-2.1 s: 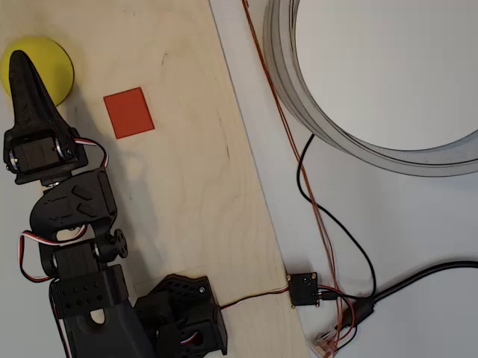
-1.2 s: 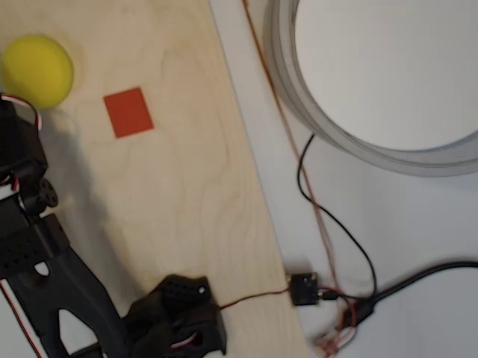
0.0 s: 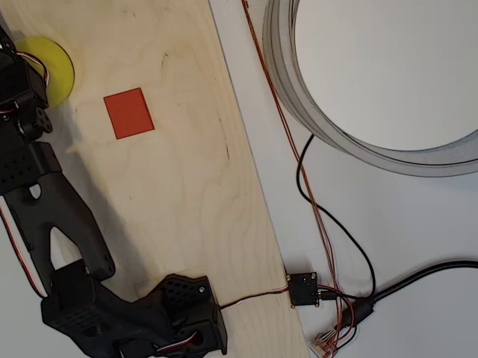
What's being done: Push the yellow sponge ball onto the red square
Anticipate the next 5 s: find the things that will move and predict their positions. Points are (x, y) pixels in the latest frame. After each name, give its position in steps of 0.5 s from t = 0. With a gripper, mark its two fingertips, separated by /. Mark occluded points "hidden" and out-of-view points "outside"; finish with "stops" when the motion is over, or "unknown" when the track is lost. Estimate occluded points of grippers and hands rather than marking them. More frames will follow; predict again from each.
yellow sponge ball: (37, 72) (37, 72) (39, 74) (44, 86) (49, 98) (55, 114) (61, 131) (63, 136) stops
gripper: outside outside (3, 18)/outside (14, 35)/(5, 20) (22, 52)/(14, 38) (28, 72)/(21, 59) (32, 90)/(25, 78) (27, 89)/(18, 78) outside outside outside

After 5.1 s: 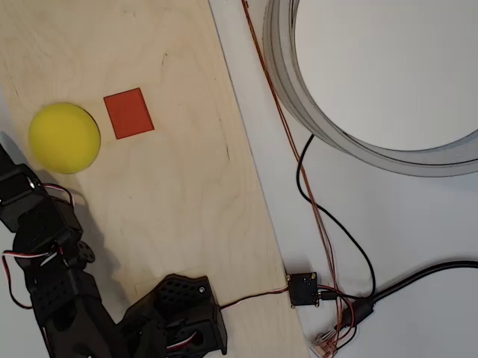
yellow sponge ball: (64, 138) (64, 138) (68, 136) (71, 133) (81, 126) (93, 117) (110, 108) (110, 109) (111, 107) stops
gripper: outside (9, 154)/(1, 142) (14, 148)/(7, 137) (28, 141)/(21, 130) (47, 128)/(42, 118) (58, 113)/(53, 104) (80, 105)/(77, 95) (83, 103)/(80, 94) (93, 97)/(90, 87) (100, 91)/(97, 81) (107, 90)/(104, 81)

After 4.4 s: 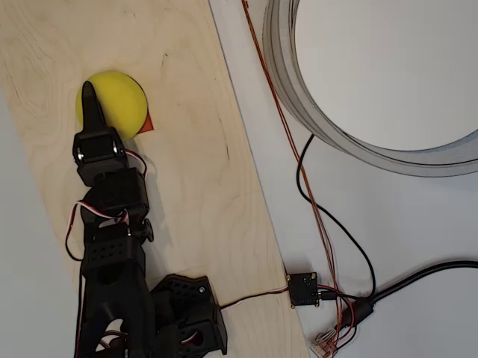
yellow sponge ball: (111, 107) (113, 106) (114, 105) (114, 106) (113, 107) (112, 107) (112, 107) (112, 107) (113, 109) (114, 115) (116, 120)
gripper: (97, 92)/(94, 82) (104, 90)/(101, 81) (108, 90)/(105, 82) (111, 93)/(107, 84) (115, 100)/(112, 92) (95, 91)/(91, 85) (95, 76)/(92, 68) (95, 68)/(91, 57) (101, 73)/(100, 61) (107, 85)/(107, 73) (108, 91)/(108, 80)

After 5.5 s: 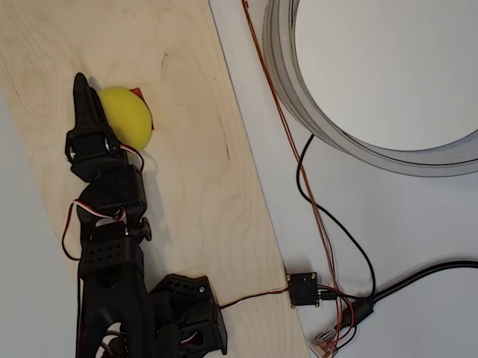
yellow sponge ball: (116, 122) (116, 122) (116, 122) (117, 121) (117, 119) (118, 117) (124, 114) (121, 116) stops
gripper: (91, 84)/(84, 74) (73, 109)/(70, 97) (73, 110)/(70, 98) (86, 102)/(83, 90) (90, 97)/(87, 87) (97, 92)/(92, 82) (106, 87)/(100, 77) (100, 81)/(95, 72) (30, 72)/(19, 70) (15, 65)/outside (22, 52)/(21, 52)

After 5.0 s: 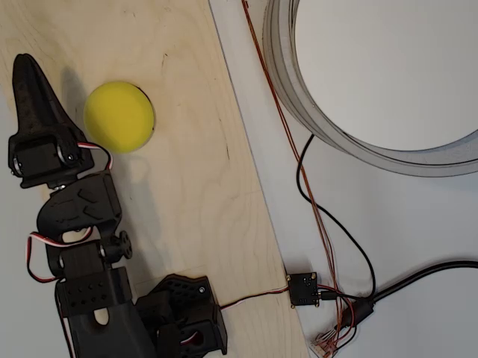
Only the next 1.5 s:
gripper: (22, 52)/(21, 52) outside (1, 60)/outside (4, 63)/(4, 63)

